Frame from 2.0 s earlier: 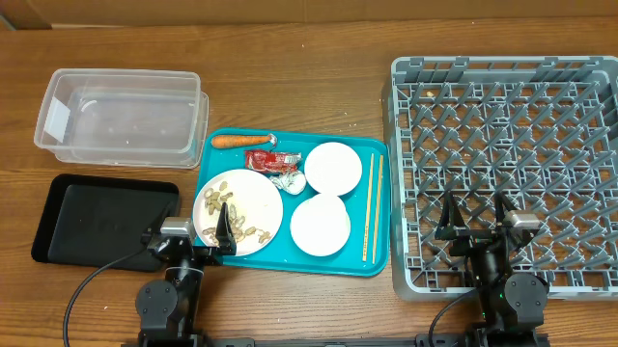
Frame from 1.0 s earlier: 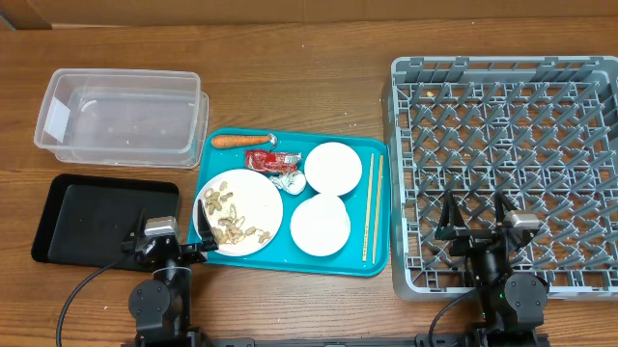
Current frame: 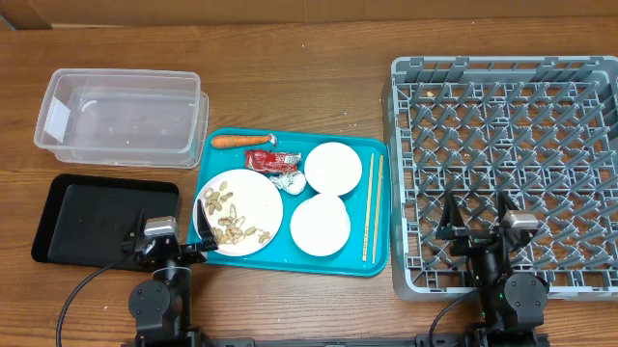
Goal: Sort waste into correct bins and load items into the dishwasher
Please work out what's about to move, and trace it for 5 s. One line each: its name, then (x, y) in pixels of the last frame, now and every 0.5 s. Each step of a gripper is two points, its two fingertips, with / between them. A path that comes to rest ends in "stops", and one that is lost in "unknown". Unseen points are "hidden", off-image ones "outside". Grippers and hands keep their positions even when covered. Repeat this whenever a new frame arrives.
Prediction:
white cup: (325, 213) (325, 213) (325, 213) (325, 213) (325, 213) (325, 213) (325, 213) (331, 212) (335, 192) (324, 132) (339, 111)
robot's left gripper: (146, 209)/(198, 202) (141, 200)/(197, 194) (164, 188)/(221, 199) (159, 131)/(213, 130) (225, 122)/(268, 115) (326, 175)/(371, 198) (311, 189)/(336, 201) (314, 200)/(324, 205) (317, 193)/(318, 194) (303, 128)/(303, 128) (319, 100)/(319, 99)
robot's right gripper: (445, 196)/(495, 195) (430, 201)/(472, 197) (434, 176)/(477, 177) (424, 114)/(468, 123) (426, 135)/(471, 149) (474, 151)/(520, 182) (479, 156)/(525, 188) (479, 157)/(525, 189) (479, 158)/(525, 190) (442, 156)/(478, 172) (411, 131)/(421, 119)

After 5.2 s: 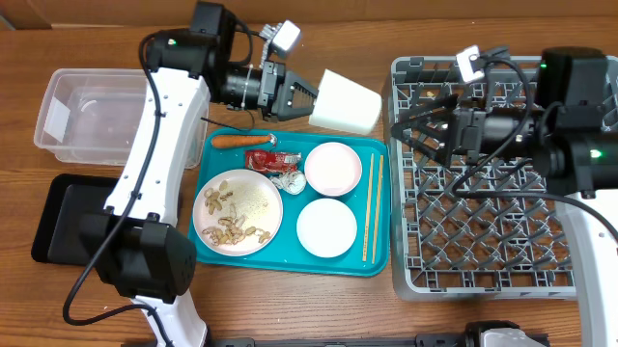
white cup: (346, 102) (357, 104) (369, 111) (365, 109) (402, 122) (502, 160) (582, 193) (574, 202) (569, 207) stops
robot's left gripper: (333, 103)/(334, 103) (345, 107)/(345, 107) (356, 114)/(356, 114) (357, 113)/(357, 110) (351, 114)/(352, 101) (329, 101)/(328, 86) (329, 102)/(329, 86) (331, 102)/(330, 87) (335, 120)/(347, 114) (313, 137)/(330, 142) (271, 139)/(277, 139)
robot's right gripper: (391, 139)/(398, 121) (375, 136)/(387, 118) (372, 131)/(388, 115) (374, 134)/(383, 120) (392, 132)/(406, 120) (514, 158)/(541, 173) (581, 189)/(606, 218) (567, 189)/(598, 223) (558, 156)/(590, 192) (524, 130)/(562, 161) (436, 158)/(468, 166)

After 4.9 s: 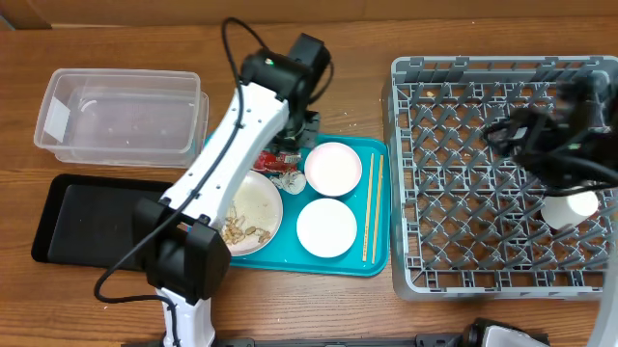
pink bowl: (333, 169) (333, 169) (333, 169) (333, 169) (333, 169) (329, 176) (358, 130) (527, 54) (552, 67) (536, 86) (522, 89)
robot's left gripper: (286, 146)/(287, 146) (171, 144)/(227, 125) (161, 150)/(217, 129) stops
robot's right gripper: (469, 147)/(503, 163) (364, 174)/(389, 174) (357, 170)/(376, 172) (354, 177)/(371, 180) (351, 176)/(361, 177) (360, 182)/(360, 182) (404, 128)/(404, 128) (538, 86)/(538, 86) (569, 90)/(570, 90) (546, 102)/(546, 102) (533, 101)/(533, 101)

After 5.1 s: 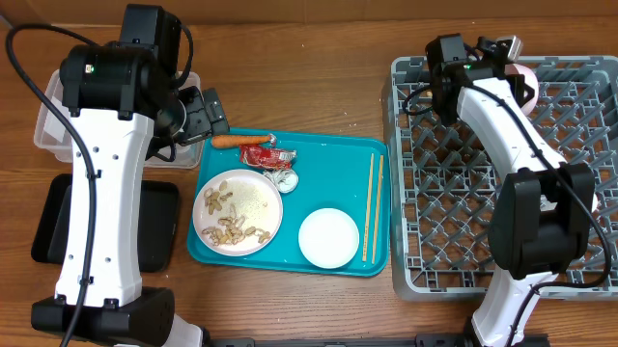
pink bowl: (519, 89) (512, 92) (510, 91) (506, 90) (495, 90) (471, 94) (452, 103) (448, 111) (443, 120) (440, 125) (440, 125)
robot's right gripper: (531, 100)/(531, 100) (523, 102)/(523, 102) (524, 98)/(524, 97) (520, 97)/(521, 97) (505, 96)/(505, 95) (484, 98)/(485, 98) (446, 118)/(470, 104) (364, 110)/(418, 99) (332, 199)/(370, 188) (352, 243)/(376, 233) (349, 233)/(361, 227)

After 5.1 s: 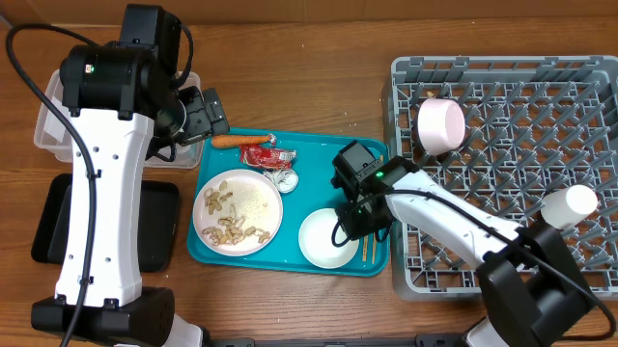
white bowl: (328, 238) (332, 205) (428, 128) (553, 51) (545, 66) (538, 82) (525, 95) (503, 107) (491, 114) stops
robot's right gripper: (349, 234)/(361, 228) (364, 234)/(364, 234) (431, 112)/(431, 112) (611, 84)/(611, 84) (577, 90)/(578, 90) (557, 95)/(557, 95) (528, 107)/(537, 105) (487, 104)/(516, 95) (379, 120)/(432, 105) (305, 162)/(345, 152) (298, 181)/(333, 174)

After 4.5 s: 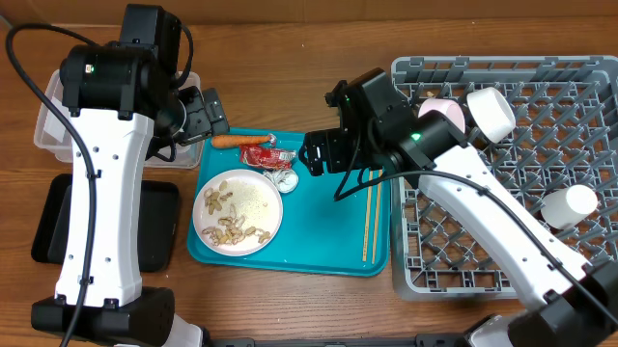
wooden chopstick: (368, 207) (368, 207) (368, 207) (368, 207) (368, 207) (368, 207) (356, 209) (354, 206) stops
robot's right gripper: (305, 162)/(345, 152) (298, 181)/(333, 174) (344, 203)/(369, 203) (349, 200)/(376, 206) (350, 200)/(375, 208) (351, 207)/(375, 216) (340, 214)/(358, 218) (351, 211)/(359, 213) (350, 198)/(350, 198) (369, 157)/(370, 157) (336, 202)/(364, 206)

